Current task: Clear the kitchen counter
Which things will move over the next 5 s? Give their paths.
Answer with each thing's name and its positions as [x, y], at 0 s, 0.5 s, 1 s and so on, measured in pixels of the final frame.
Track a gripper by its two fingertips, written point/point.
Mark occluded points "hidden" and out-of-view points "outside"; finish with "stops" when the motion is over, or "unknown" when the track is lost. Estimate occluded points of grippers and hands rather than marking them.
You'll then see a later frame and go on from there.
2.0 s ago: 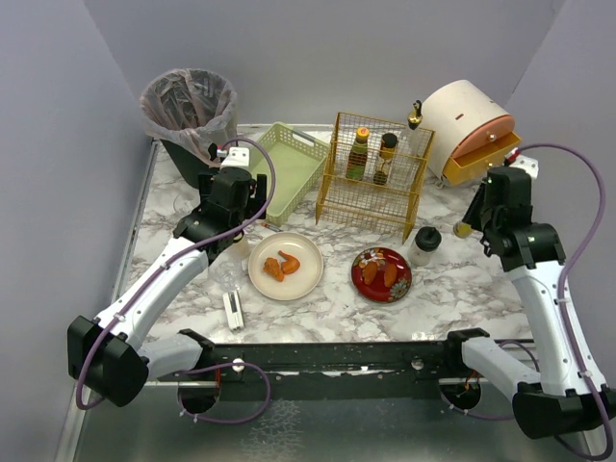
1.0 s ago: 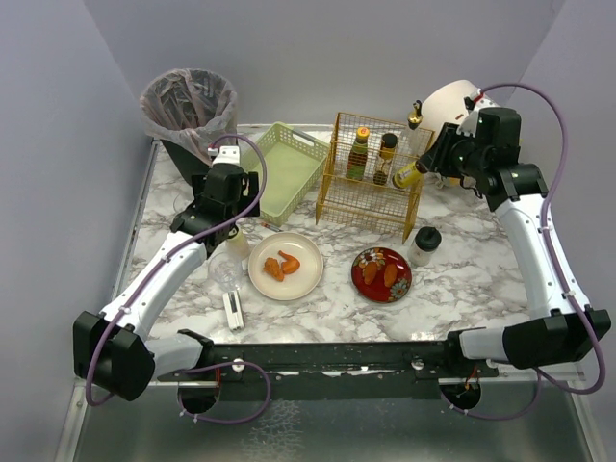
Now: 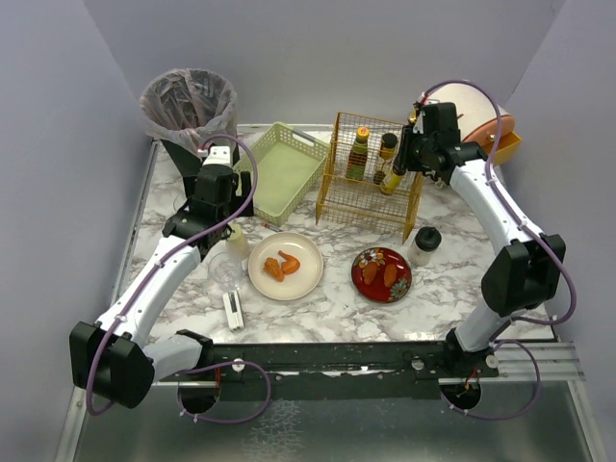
clear jar with black lid: [423, 246] [423, 246] [423, 246] [423, 246] [423, 246] [423, 246] [423, 246] [423, 246] [423, 246] [423, 244] [431, 225]
robot's right gripper: [398, 162]/[408, 163] [399, 172]/[409, 173] [397, 171]/[410, 172] [394, 169]/[415, 170] [408, 150]/[432, 153] [418, 205]/[451, 210] [413, 235]/[446, 240] [414, 244]/[441, 248] [416, 235]/[440, 240] [414, 238]/[441, 243] [422, 236]/[446, 241]

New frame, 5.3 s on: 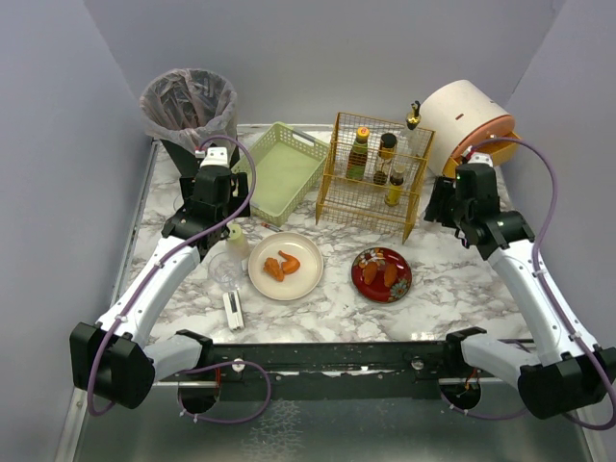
clear jar with black lid: [436, 214] [405, 199] [376, 184] [360, 183] [353, 185] [354, 174] [357, 164] [359, 171] [359, 180] [359, 186] [359, 186]
robot's right gripper: [431, 209]/[456, 214] [402, 192]/[427, 193] [371, 179]/[396, 178] [351, 178]/[374, 175] [342, 183]/[366, 180] [344, 153]/[369, 150] [349, 157]/[372, 154] [355, 166]/[378, 163] [351, 174]/[373, 172] stops

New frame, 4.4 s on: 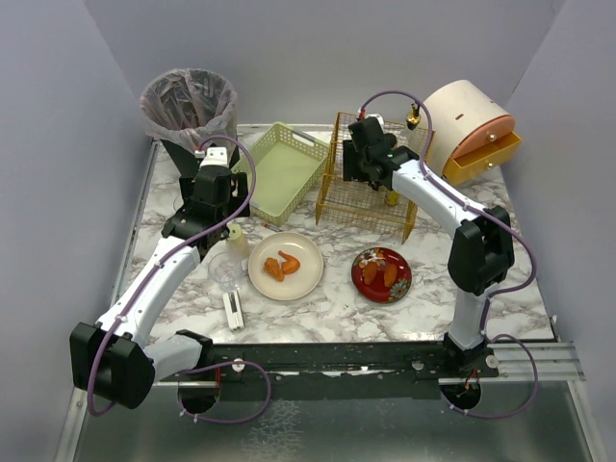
shaker with pale yellow cap: [238, 242] [238, 242] [238, 242] [238, 242] [238, 242] [238, 242] [236, 242] [253, 225] [286, 200] [329, 200] [352, 199]
robot's left gripper: [202, 201]/[238, 199] [201, 201]/[238, 199] [198, 200]/[235, 196] [208, 223]/[243, 218] [212, 230]/[246, 223] [215, 239]/[243, 231] [222, 240]/[239, 236] [222, 215]/[241, 212] [269, 194]/[289, 196] [327, 196]/[345, 202] [345, 190]/[362, 196]
robot's right gripper: [350, 174]/[373, 173] [348, 174]/[374, 172] [344, 151]/[371, 147] [353, 175]/[377, 165] [367, 210]/[391, 200] [369, 208]/[394, 200] [373, 206]/[399, 200] [394, 198]/[422, 199] [421, 208]/[448, 216] [423, 217]/[447, 228] [421, 223]/[446, 232]

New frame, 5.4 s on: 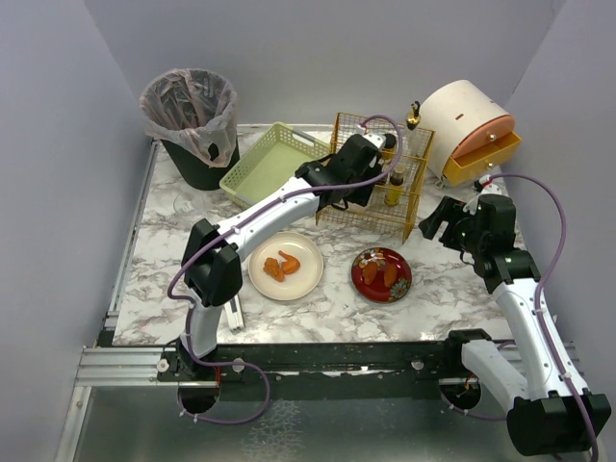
robot's left gripper: [347, 186]/[364, 194] [346, 196]/[361, 204] [345, 196]/[364, 206] [339, 192]/[367, 207] [343, 162]/[376, 177] [248, 172]/[286, 174] [216, 224]/[251, 215] [216, 236]/[248, 225] [223, 239]/[254, 230] [238, 243]/[267, 239] [241, 236]/[268, 234]
robot's right gripper: [422, 224]/[447, 232] [422, 225]/[447, 233] [421, 226]/[447, 234] [420, 226]/[446, 233] [423, 218]/[449, 226] [420, 207]/[445, 212] [413, 207]/[437, 212] [408, 213]/[430, 217] [407, 216]/[429, 219] [399, 232]/[415, 236] [355, 265]/[372, 266]

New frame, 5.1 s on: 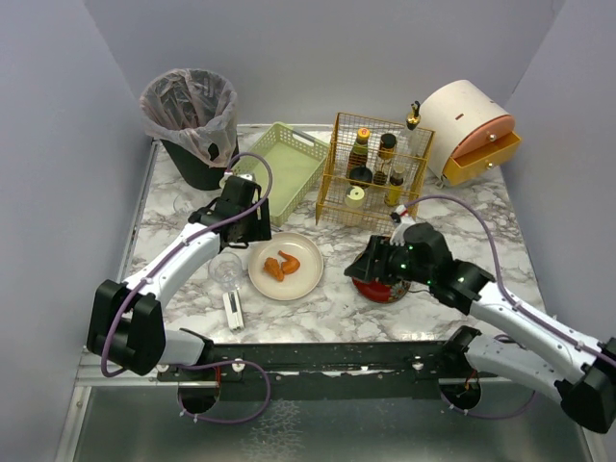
cream plate: [286, 266] [286, 266] [285, 266] [287, 267] [294, 269] [302, 264] [308, 260] [310, 253] [312, 251] [312, 243] [299, 209]
fried chicken drumstick: [273, 269] [273, 269] [273, 269] [275, 270] [282, 273] [289, 268] [295, 263] [295, 256] [299, 255] [299, 248] [289, 217]
orange chicken wing: [290, 263] [290, 263] [289, 263] [291, 263] [299, 265] [306, 260] [312, 255] [313, 249] [317, 247] [316, 239] [303, 207]
robot's left gripper: [241, 235]/[268, 234] [243, 237]/[268, 237] [243, 235]/[267, 236] [243, 233]/[267, 233] [249, 228]/[274, 228] [260, 226]/[284, 225] [262, 234]/[283, 232] [270, 243]/[283, 241] [284, 242]/[286, 241] [285, 242]/[287, 241] [270, 205]/[273, 204]
robot's right gripper: [347, 269]/[364, 270] [322, 267]/[338, 268] [316, 267]/[328, 269] [314, 266]/[316, 266] [328, 269]/[329, 269] [338, 263]/[339, 263] [346, 260]/[347, 260] [345, 253]/[346, 254] [349, 252]/[350, 252] [353, 245]/[366, 249] [378, 239]/[393, 243]

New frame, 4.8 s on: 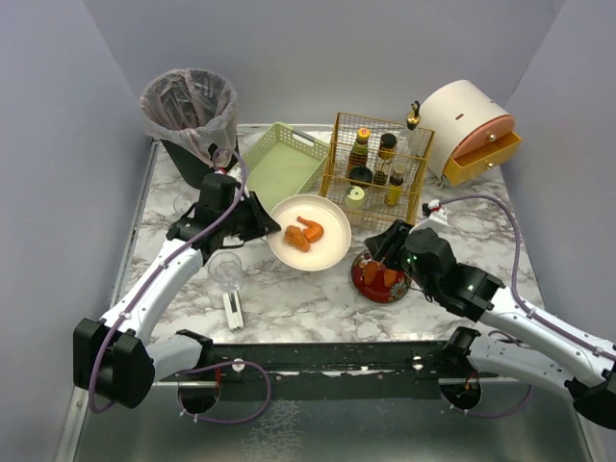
cream plate: [309, 233] [283, 172] [251, 137] [219, 102] [182, 81] [162, 82] [160, 91] [183, 86] [167, 74] [164, 69] [180, 55]
fried chicken drumstick: [296, 238] [278, 187] [252, 154] [226, 121] [193, 101] [176, 104] [171, 115] [192, 118] hidden hidden hidden
orange chicken wing: [312, 229] [290, 173] [265, 140] [241, 107] [208, 86] [188, 90] [180, 105] [194, 110] [179, 102] hidden hidden
robot's left gripper: [277, 228]/[279, 227] [250, 175]/[252, 174] [226, 120]/[228, 118] [200, 101]/[202, 98] [156, 100]/[157, 97] [129, 94]/[131, 92] [128, 97]/[131, 96] [148, 90]/[152, 89] [151, 70]/[154, 70] [148, 65]/[151, 65] [164, 61]/[168, 61]
robot's right gripper: [367, 240]/[381, 244] [390, 241]/[405, 246] [391, 243]/[408, 247] [386, 246]/[403, 250] [383, 248]/[401, 252] [382, 250]/[400, 253] [381, 254]/[400, 257] stops

